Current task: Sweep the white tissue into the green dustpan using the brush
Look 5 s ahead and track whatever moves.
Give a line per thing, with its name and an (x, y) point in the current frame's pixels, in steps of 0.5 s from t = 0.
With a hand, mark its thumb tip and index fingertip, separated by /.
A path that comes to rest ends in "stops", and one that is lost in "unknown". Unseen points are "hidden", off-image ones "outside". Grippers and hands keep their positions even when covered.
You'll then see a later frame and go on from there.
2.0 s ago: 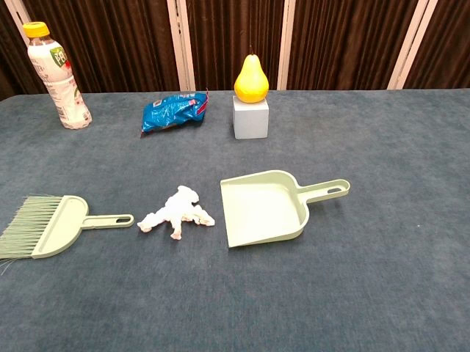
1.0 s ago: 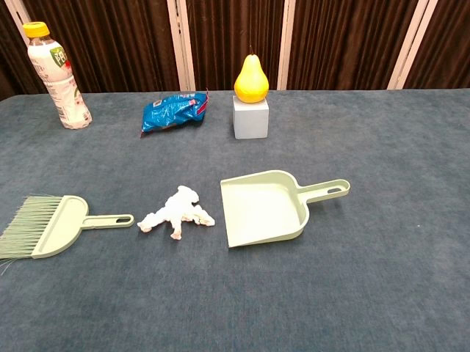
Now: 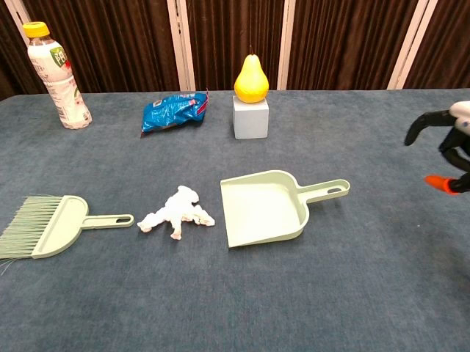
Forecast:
green dustpan: (275, 206) (275, 206) (275, 206) (275, 206) (277, 207) (283, 202) (295, 196) (296, 197) (296, 199) (299, 197) (304, 197)
left robot hand: outside outside outside outside outside outside outside (14, 160)/(17, 143) (73, 196)/(82, 180) (89, 214)/(97, 198) (96, 222)/(103, 207)
right robot hand: (425, 178)/(407, 144) (375, 189)/(360, 157) (344, 205)/(330, 175) (336, 208)/(324, 182) (337, 204)/(330, 188) (344, 195)/(335, 179) (356, 184)/(346, 169) (358, 185)/(349, 170) (358, 188)/(349, 173) (360, 190)/(352, 175) (364, 191)/(356, 176)

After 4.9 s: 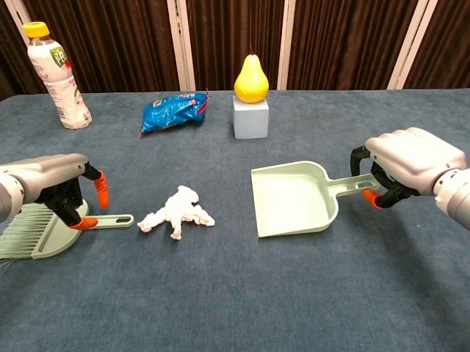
green dustpan: (303, 197) (307, 197) (310, 196) (311, 196) (310, 198) (310, 203) (312, 203) (315, 200) stops
green hand brush: (57, 226) (59, 225) (60, 225) (64, 222) (85, 210) (132, 195) (186, 185) (235, 158) (249, 125) (196, 117) (200, 153)
crumpled white tissue: (177, 212) (177, 212) (177, 212) (177, 212) (177, 212) (178, 212) (185, 212) (216, 200) (239, 193) stops
left robot hand: (96, 221)/(104, 206) (96, 224)/(103, 211) (97, 227)/(104, 212) (101, 224)/(108, 208) (119, 206)/(123, 190) (160, 184)/(162, 166) (212, 172)/(213, 153) (259, 142)/(257, 122) (269, 108)/(265, 87) (215, 103)/(214, 81) (218, 141)/(219, 120)
right robot hand: (363, 191)/(355, 176) (367, 191)/(359, 176) (370, 190)/(362, 176) (371, 190)/(363, 175) (370, 189)/(362, 174) (371, 190)/(361, 176) (374, 188)/(364, 174) stops

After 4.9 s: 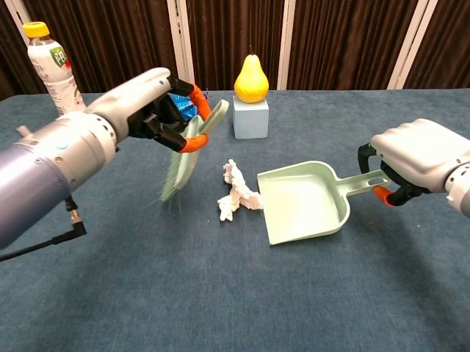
green dustpan: (313, 200) (320, 194) (325, 191) (324, 193) (315, 199) (314, 196) (320, 191) (325, 191) (331, 193) (335, 202) (335, 202)
green hand brush: (189, 150) (245, 164) (275, 138) (267, 124) (230, 132) (247, 146) (293, 150) (325, 130) (310, 114) (294, 100) (252, 115)
crumpled white tissue: (239, 193) (244, 194) (250, 194) (253, 194) (252, 194) (256, 195) (273, 196) (294, 191) (278, 196) (284, 197) (284, 197)
left robot hand: (206, 138)/(207, 117) (265, 153)/(265, 132) (295, 126)/(295, 104) (287, 112)/(286, 89) (247, 121)/(247, 99) (267, 136)/(269, 115) (316, 142)/(318, 121) (347, 122)/(348, 99) (330, 103)/(330, 80) (312, 86)/(310, 62) (267, 106)/(268, 81)
right robot hand: (374, 188)/(365, 173) (382, 181)/(372, 166) (387, 178)/(378, 164) (386, 180)/(377, 166) (377, 186)/(368, 171) (376, 183)/(367, 168) (382, 176)/(372, 161) (386, 173)/(377, 158) (391, 176)/(378, 155) (397, 181)/(365, 133) (406, 179)/(373, 129)

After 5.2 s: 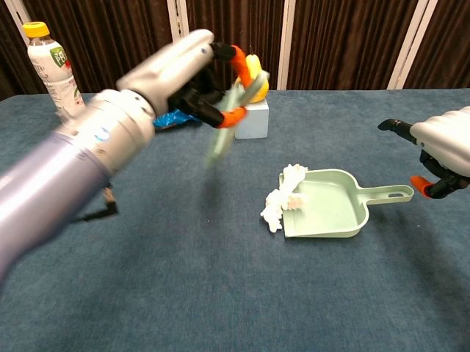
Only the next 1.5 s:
green hand brush: (232, 117) (88, 100) (125, 139) (124, 139)
left robot hand: (245, 111)/(248, 85) (92, 90)/(100, 59) (34, 118)/(63, 42) (0, 114)/(18, 37)
right robot hand: (412, 178)/(379, 127) (422, 178)/(389, 123) (433, 172)/(398, 116) (469, 158)/(435, 100)

